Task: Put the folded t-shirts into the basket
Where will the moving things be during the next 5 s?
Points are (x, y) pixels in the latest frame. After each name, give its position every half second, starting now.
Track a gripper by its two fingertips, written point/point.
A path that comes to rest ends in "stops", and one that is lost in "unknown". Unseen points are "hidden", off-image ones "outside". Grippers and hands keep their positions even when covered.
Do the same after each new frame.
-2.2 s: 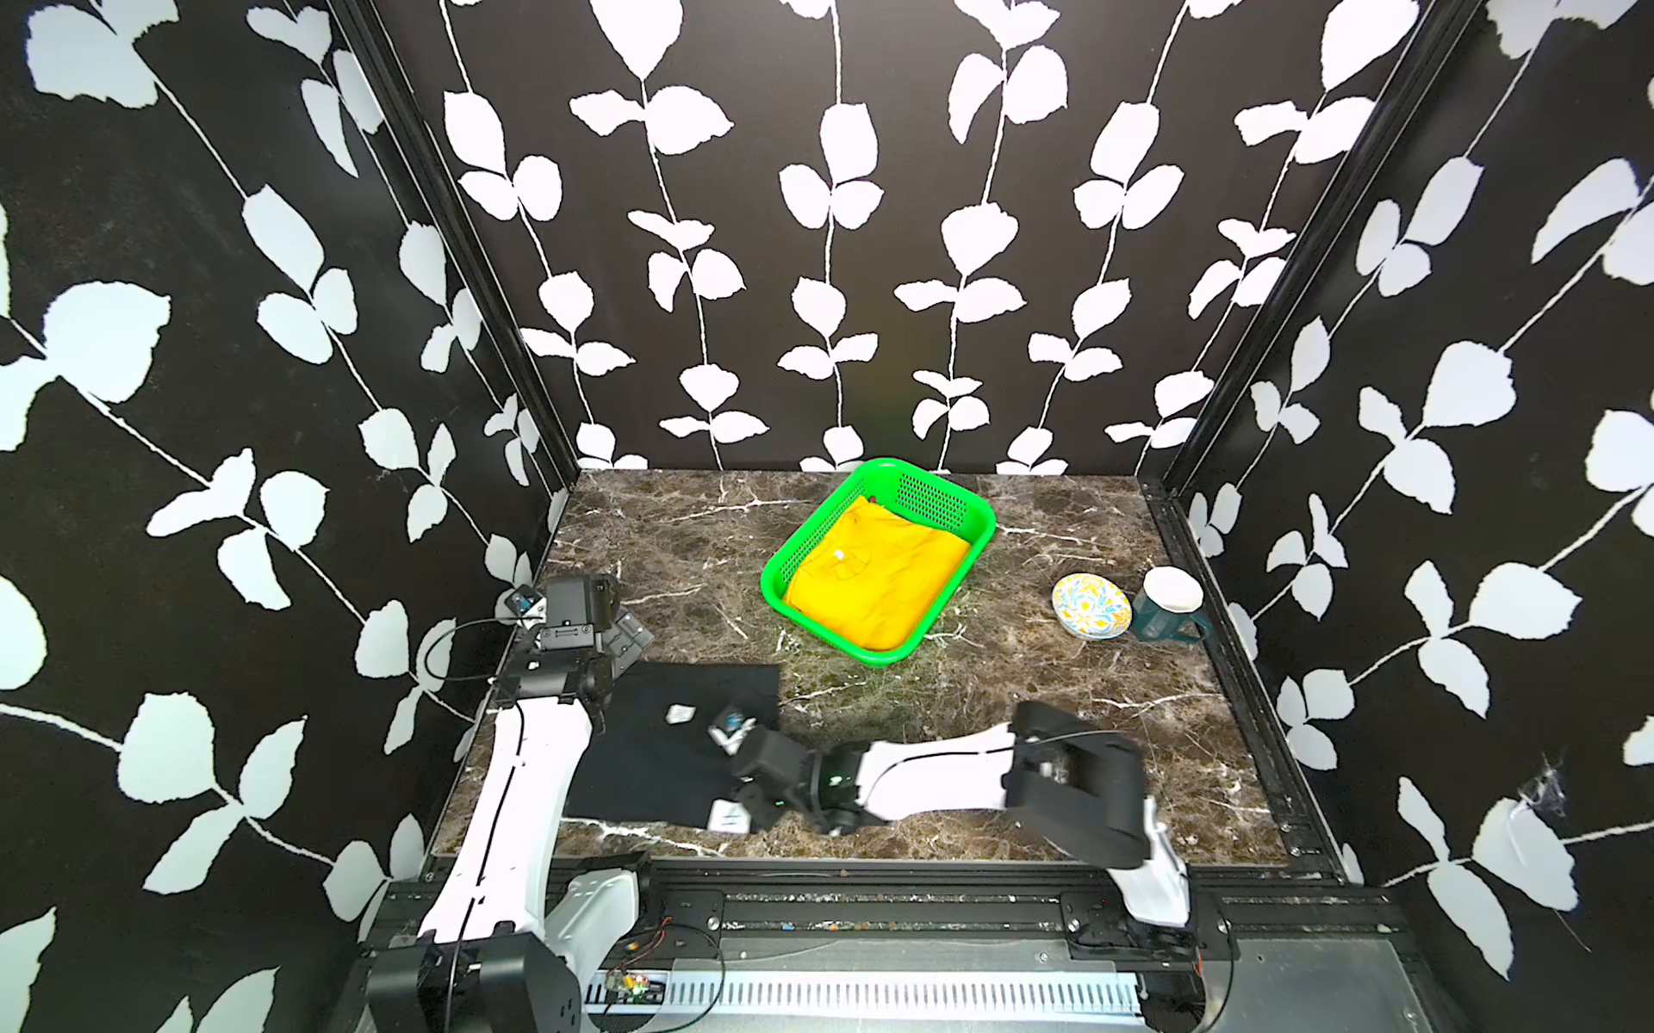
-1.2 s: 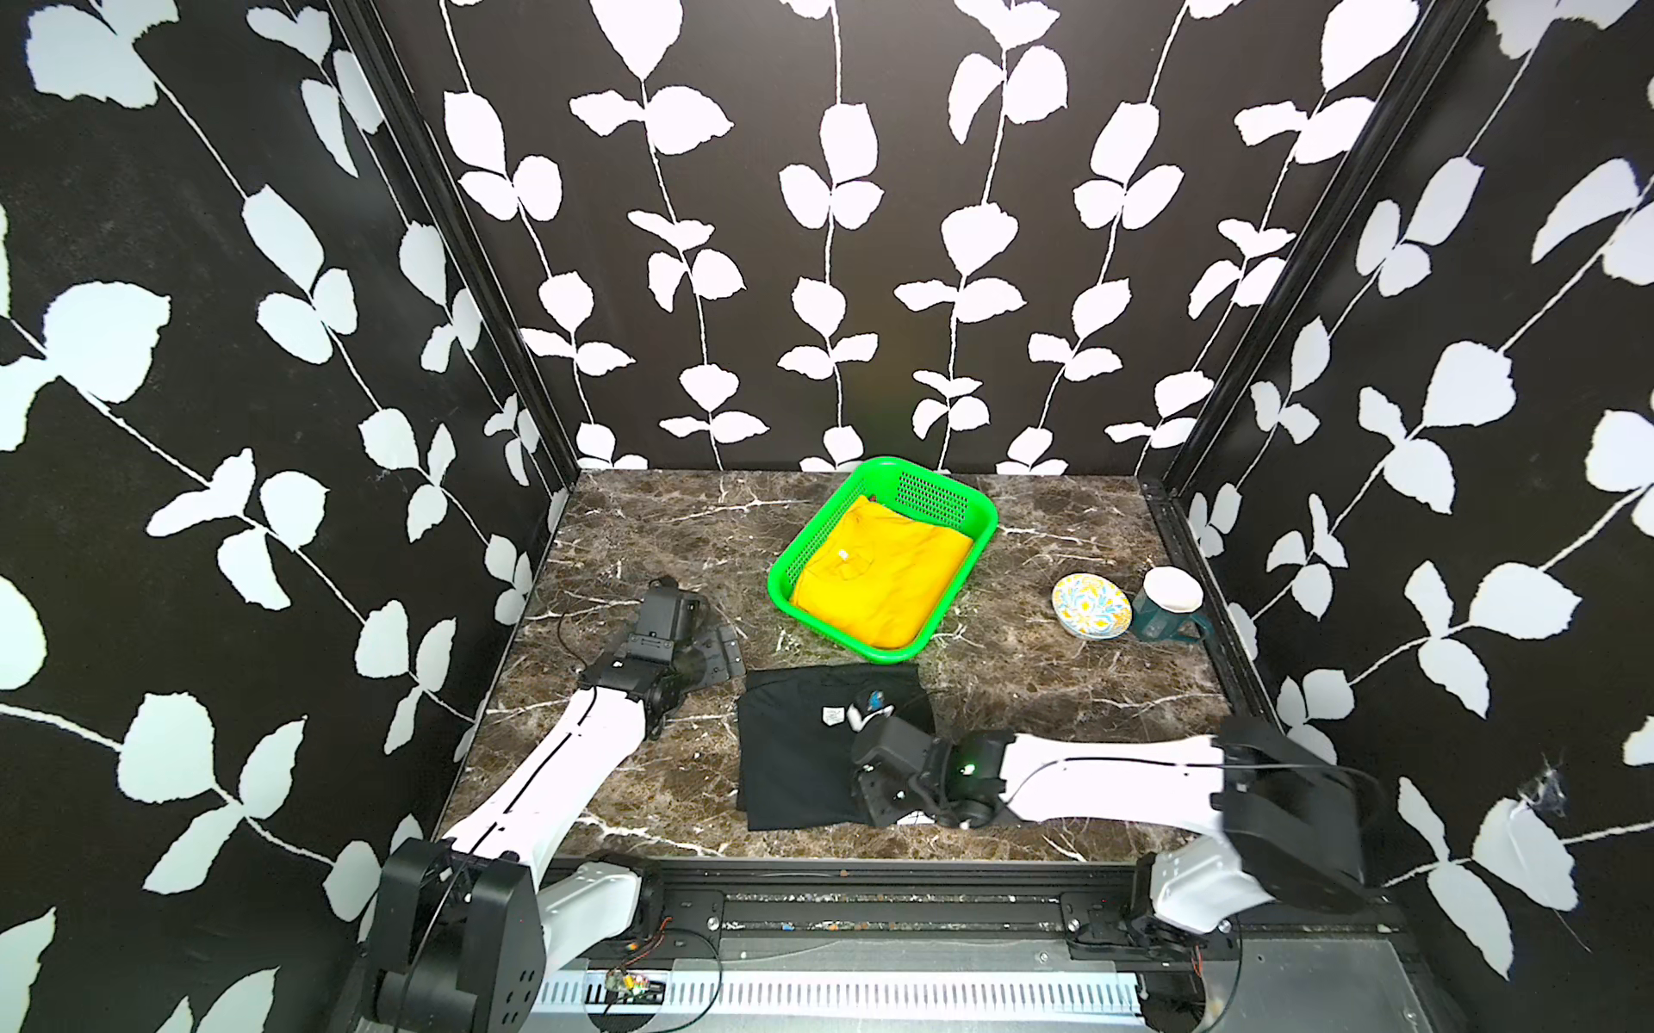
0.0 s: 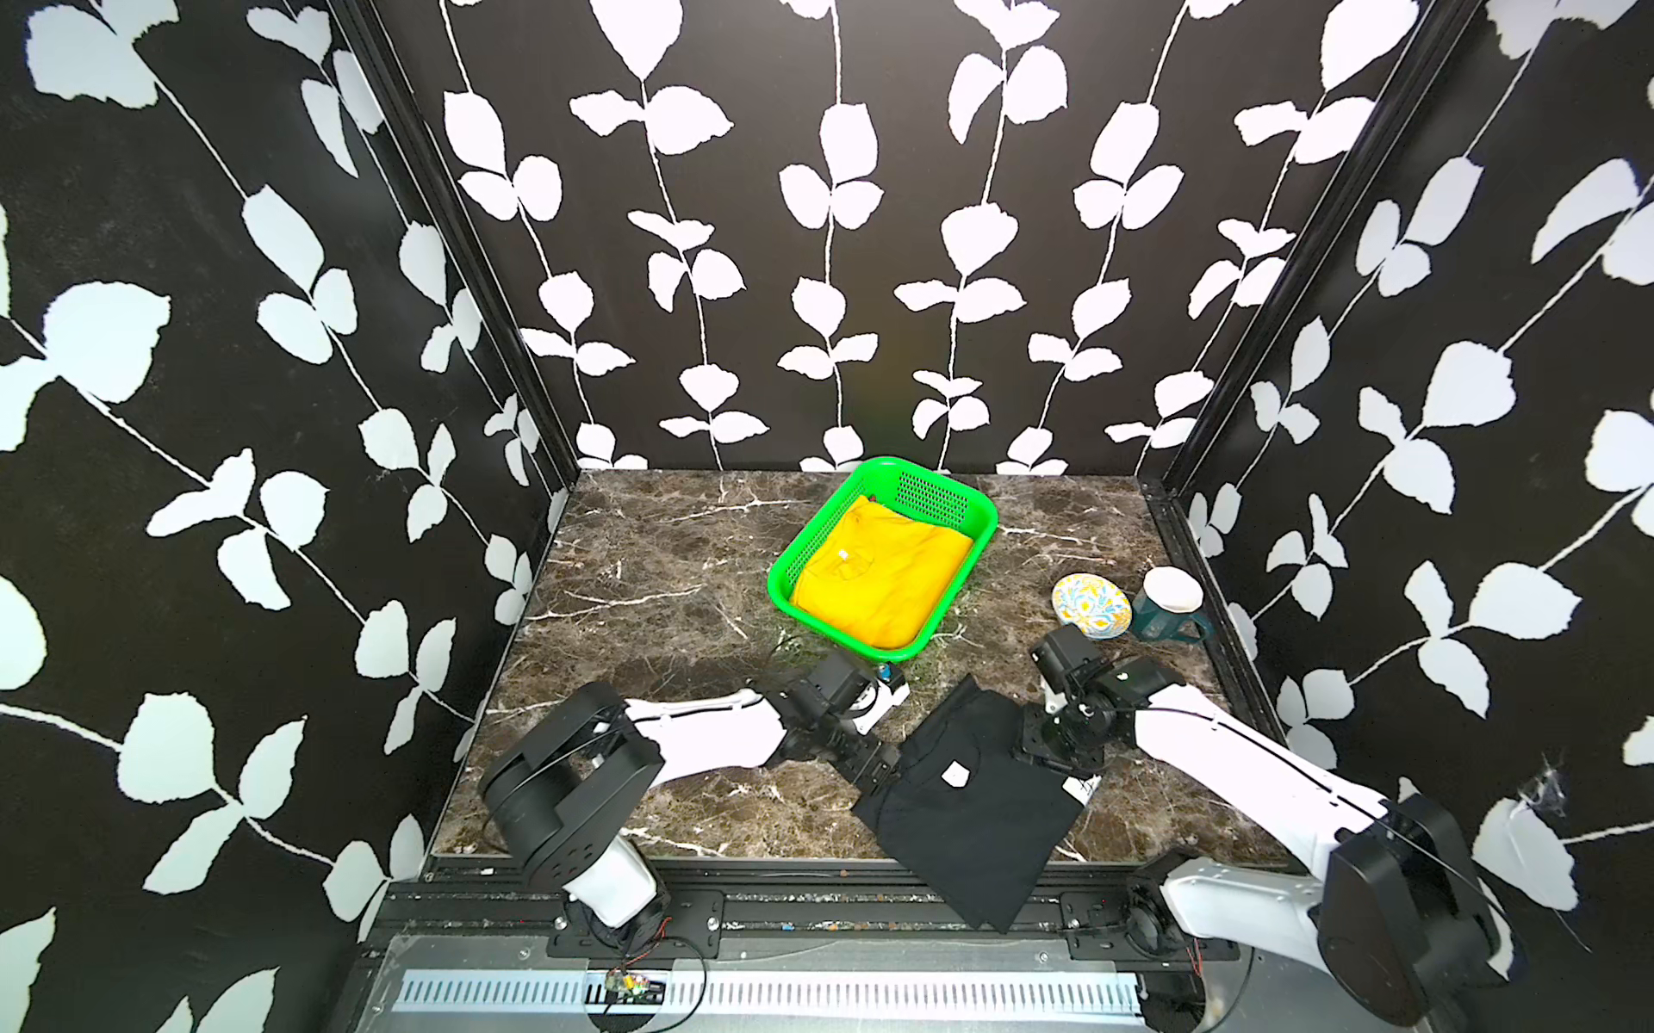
black folded t-shirt: (977, 798) (977, 798) (977, 798) (977, 806) (976, 810) (975, 811) (971, 811) (965, 814) (954, 813) (954, 739) (954, 622)
left gripper: (879, 782)/(897, 754) (884, 795)/(905, 767) (892, 806)/(910, 777) (883, 834)/(905, 804) (889, 842)/(913, 813) (913, 837)/(933, 811) (925, 832)/(943, 806) (921, 832)/(942, 806) (910, 830)/(931, 807) (918, 773)/(936, 751) (917, 661)/(932, 641)
right gripper: (1026, 757)/(1029, 726) (1023, 723)/(1026, 690) (1018, 721)/(1023, 690) (991, 714)/(999, 687) (954, 712)/(963, 688) (927, 705)/(938, 686) (917, 698)/(931, 684) (901, 691)/(917, 681) (921, 694)/(937, 690) (970, 634)/(983, 629) (995, 539)/(1003, 520)

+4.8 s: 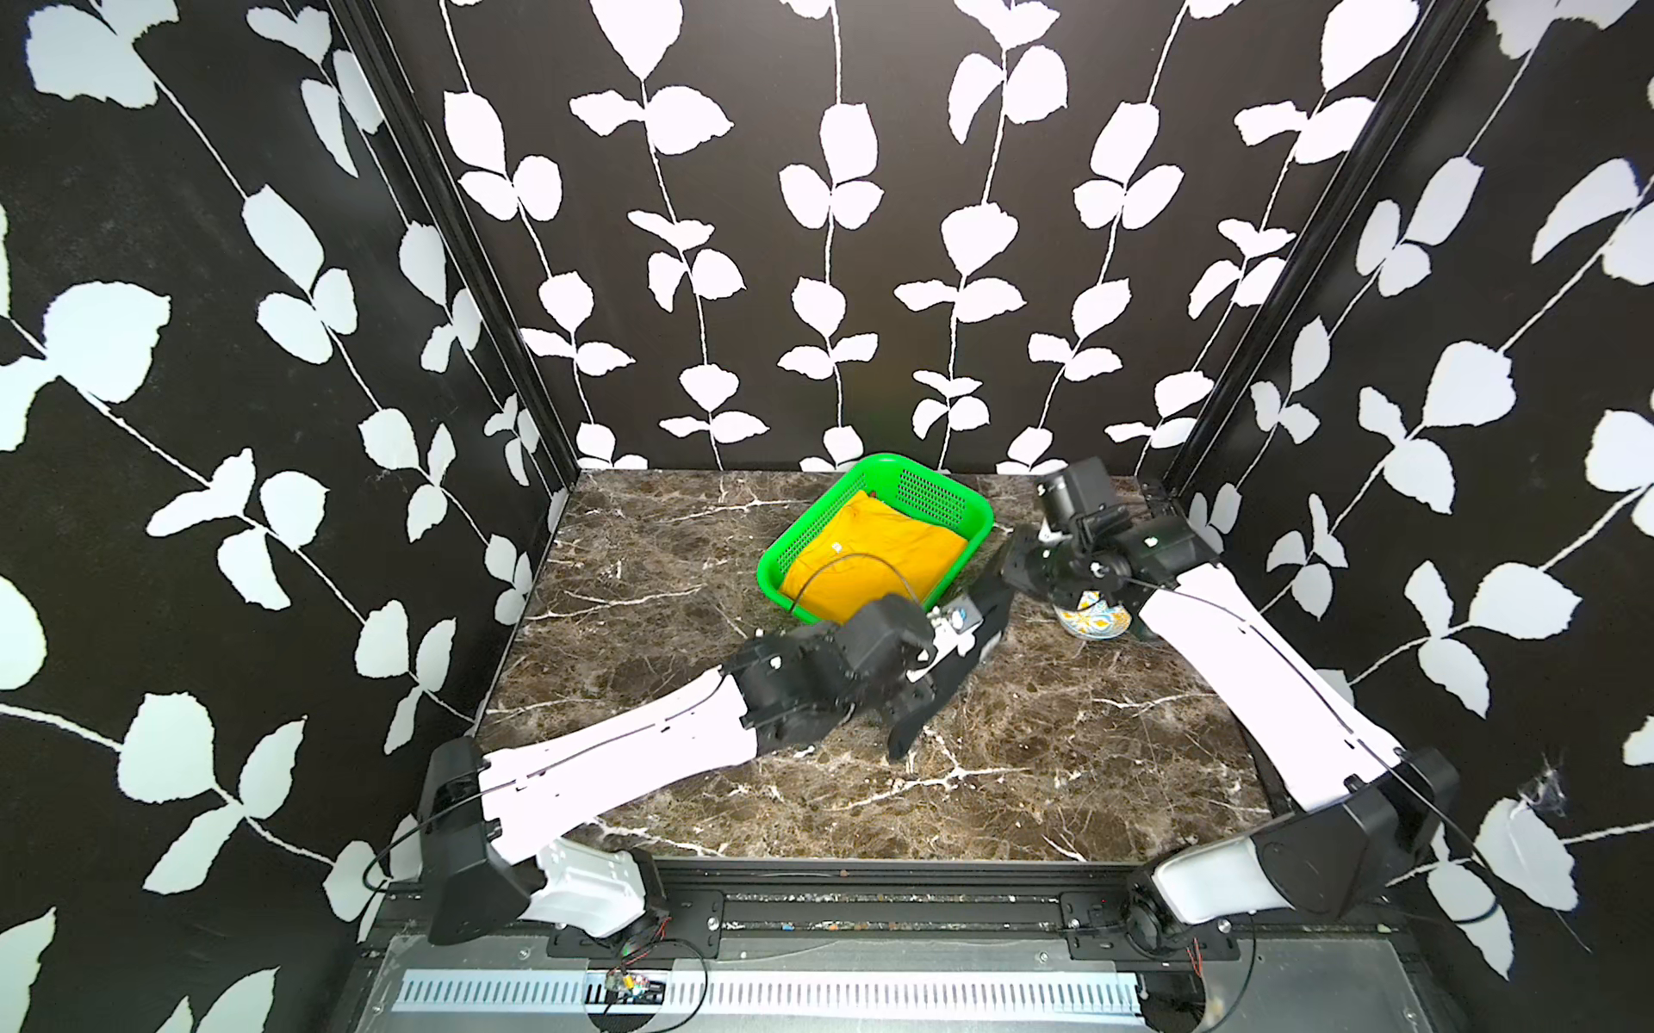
black folded t-shirt: (954, 651) (954, 578) (928, 572) (904, 562) (885, 565) (879, 564) (877, 562) (876, 560) (876, 560) (882, 566) (902, 578)
green plastic basket: (876, 553) (876, 553) (876, 553) (876, 553) (876, 553) (880, 553) (881, 553) (881, 553) (880, 553) (885, 558) (907, 573)
left gripper: (925, 697)/(941, 677) (905, 607)/(920, 589) (870, 579)/(886, 557) (849, 582)/(864, 558) (835, 590)/(850, 567) (822, 586)/(841, 558) (804, 615)/(818, 579) (793, 648)/(800, 606) (791, 652)/(796, 611) (777, 659)/(782, 618) (770, 666)/(776, 625)
right gripper: (1003, 571)/(1010, 553) (985, 491)/(992, 470) (933, 482)/(941, 466) (900, 484)/(910, 471) (886, 494)/(896, 481) (901, 492)/(912, 473) (934, 519)/(936, 493) (964, 534)/(956, 506) (974, 524)/(966, 496) (966, 570)/(957, 539) (905, 653)/(892, 617)

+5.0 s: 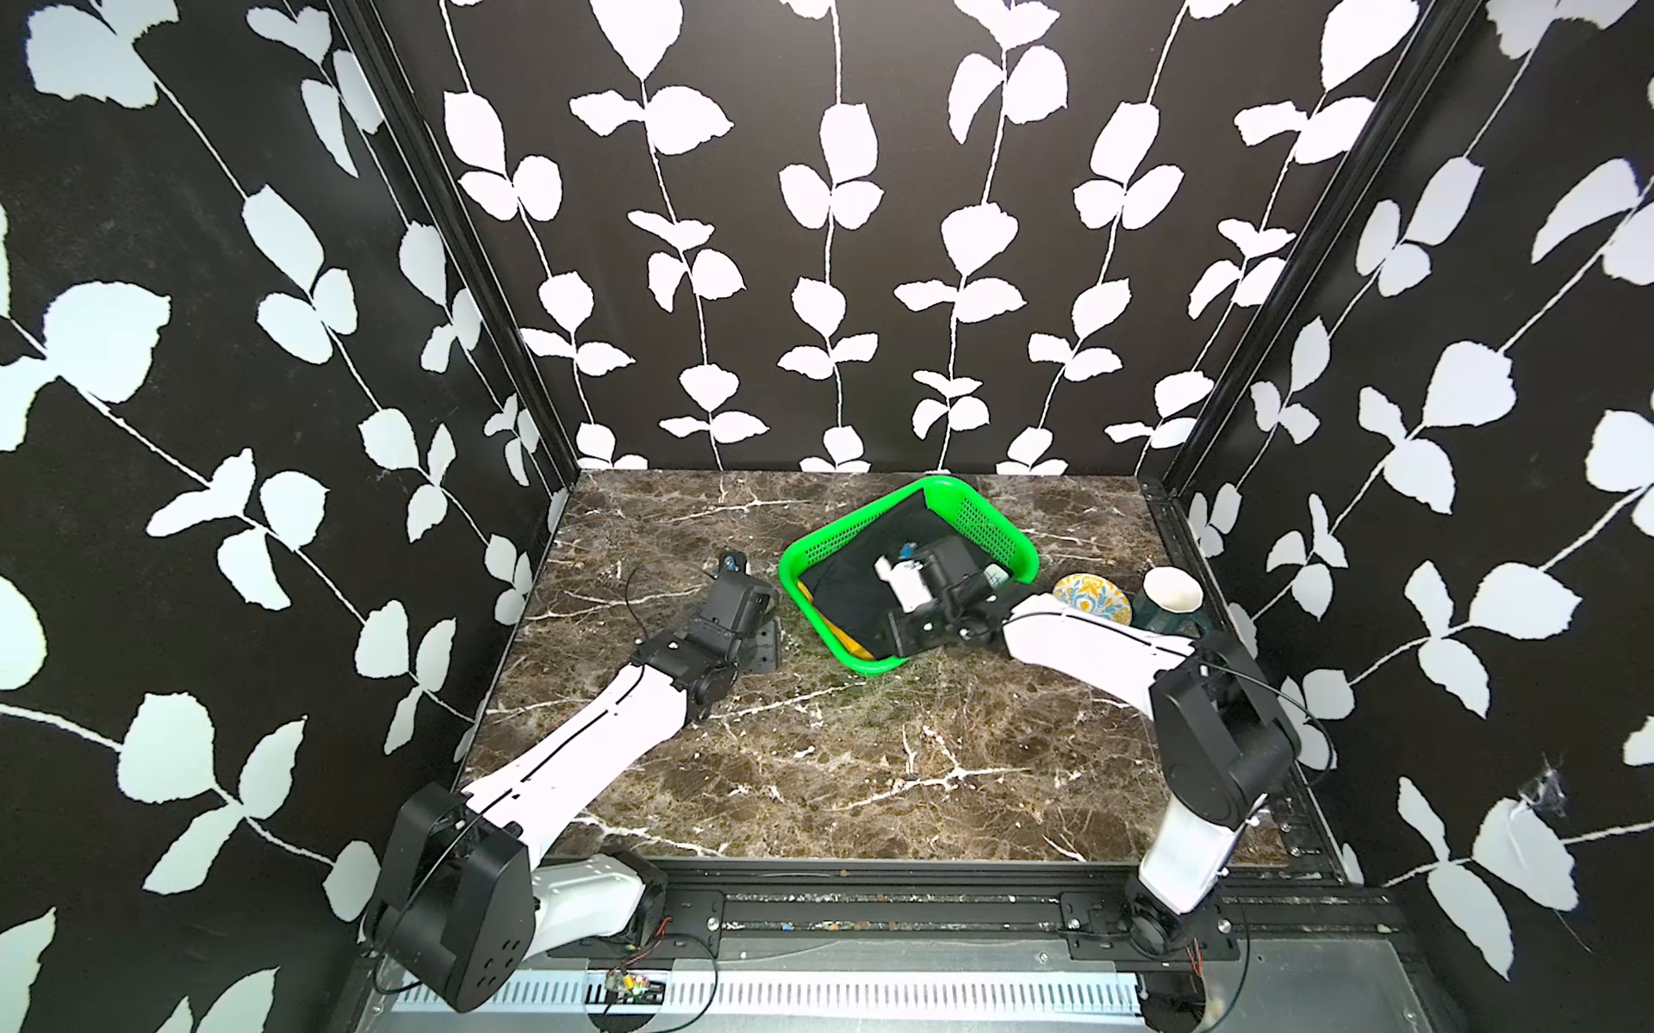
black folded t-shirt: (902, 578) (905, 578) (933, 586) (876, 591) (864, 590) stops
green plastic basket: (907, 573) (907, 573) (936, 581) (876, 589) (865, 587) stops
yellow folded t-shirt: (894, 584) (897, 584) (925, 591) (868, 597) (858, 595) stops
left gripper: (770, 666)/(775, 625) (843, 648)/(848, 607) (840, 625)/(845, 602) (783, 628)/(788, 607) (757, 628)/(757, 598) (738, 666)/(738, 631) (734, 706)/(739, 675) (712, 671)/(715, 645) (707, 660)/(709, 635) stops
right gripper: (905, 653)/(892, 617) (974, 568)/(967, 532) (1016, 540)/(1010, 506) (1005, 555)/(1000, 522) (1044, 631)/(1044, 595) (1068, 694)/(1069, 657) (1053, 698)/(1053, 667) (1054, 671)/(1054, 642) (1059, 660)/(1059, 632) stops

